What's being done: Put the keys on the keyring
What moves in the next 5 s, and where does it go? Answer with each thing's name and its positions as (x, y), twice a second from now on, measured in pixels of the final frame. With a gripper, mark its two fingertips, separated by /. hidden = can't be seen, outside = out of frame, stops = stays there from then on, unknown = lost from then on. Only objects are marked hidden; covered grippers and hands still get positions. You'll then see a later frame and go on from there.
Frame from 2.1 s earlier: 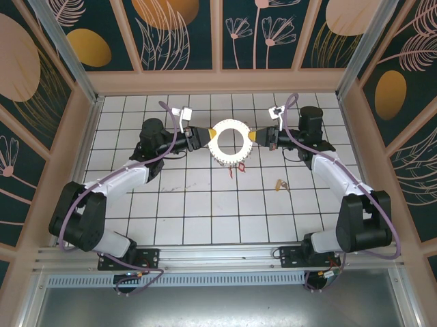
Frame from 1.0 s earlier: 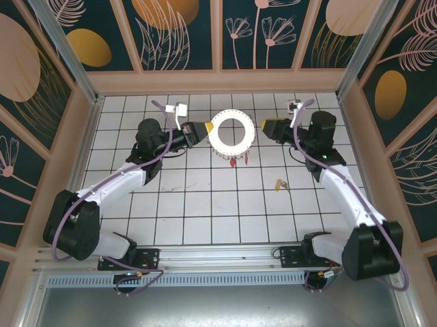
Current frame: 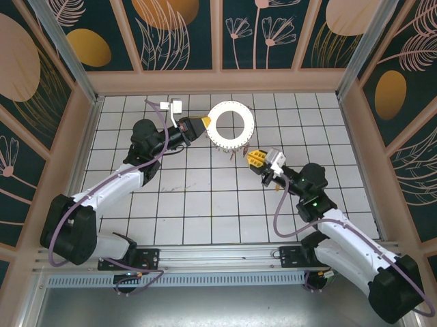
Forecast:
robot's right gripper: (247, 156)/(249, 153) (239, 156)/(241, 154) (237, 153)/(239, 150) (237, 152)/(239, 148) (238, 150)/(241, 146) (236, 149)/(240, 145) (237, 148)/(241, 143) (236, 148)/(240, 143) (236, 147)/(239, 143) (237, 143)/(239, 142) (239, 142)/(239, 142)

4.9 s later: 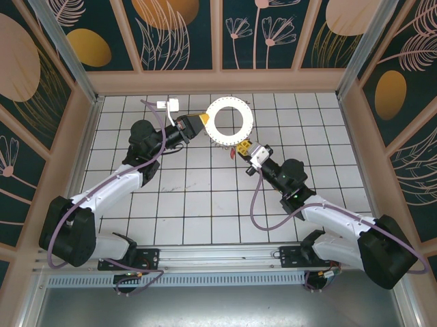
metal disc with keyrings: (229, 121) (225, 127) (227, 141) (232, 156) (233, 171) (231, 177) stops
key with red tag: (232, 153) (232, 153) (232, 156) (233, 162) (234, 175) (232, 184) (231, 185) (232, 183) stops
key with red tag: (241, 146) (240, 146) (240, 148) (241, 151) (236, 164) (234, 167) stops
robot's left gripper: (207, 115)/(207, 115) (203, 122)/(203, 122) (203, 135)/(206, 131) (202, 150)/(206, 144) (201, 137)/(206, 138) (221, 154)/(224, 160) (224, 159)/(226, 167) (229, 162)/(230, 168) (231, 164)/(231, 169) stops
robot's right gripper: (238, 143)/(238, 142) (238, 144)/(238, 144) (240, 144)/(240, 144) (238, 151)/(238, 151) (234, 167)/(234, 167) stops

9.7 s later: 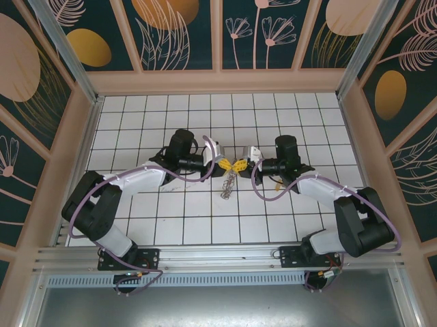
metal disc with keyrings: (229, 179) (231, 179) (232, 179) (231, 177) (229, 175) (228, 173) stops
key with red tag: (231, 183) (233, 182) (234, 181) (234, 180) (233, 176) (231, 174) stops
robot's left gripper: (231, 167)/(231, 169) (231, 167)/(231, 168) (231, 167)/(231, 167) (230, 166)/(230, 166) (227, 165)/(227, 165) (225, 162)/(225, 162) stops
robot's right gripper: (233, 168)/(233, 168) (233, 168)/(233, 168) (235, 168)/(235, 165) (236, 167)/(237, 162) (272, 137)/(276, 136) (287, 155)/(291, 157) (288, 170)/(289, 171) (287, 176)/(289, 177) (285, 182)/(288, 184) (283, 186)/(285, 188) (280, 176)/(284, 178)

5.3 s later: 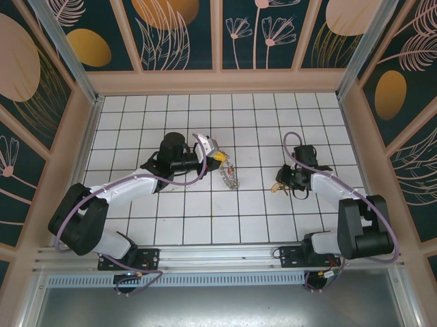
key with yellow tag: (279, 189) (279, 189) (279, 189) (278, 187) (274, 181) (274, 181) (274, 181) (274, 181) (274, 176) (273, 173) (267, 183)
robot's right gripper: (280, 177)/(285, 180) (278, 179)/(284, 180) (277, 181)/(282, 183) (281, 182)/(281, 182) (277, 176)/(278, 176) (277, 174)/(280, 175) (276, 174)/(280, 175) (274, 175)/(277, 176) (276, 174)/(276, 174) (275, 166)/(275, 166) (264, 182)/(264, 182)

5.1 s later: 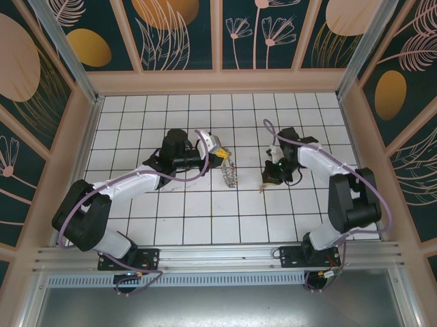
key with yellow tag: (265, 186) (262, 177) (262, 170) stops
robot's right gripper: (264, 183)/(264, 183) (261, 170)/(261, 170) (259, 164)/(260, 164) (259, 160)/(262, 160) (257, 164)/(261, 164) stops

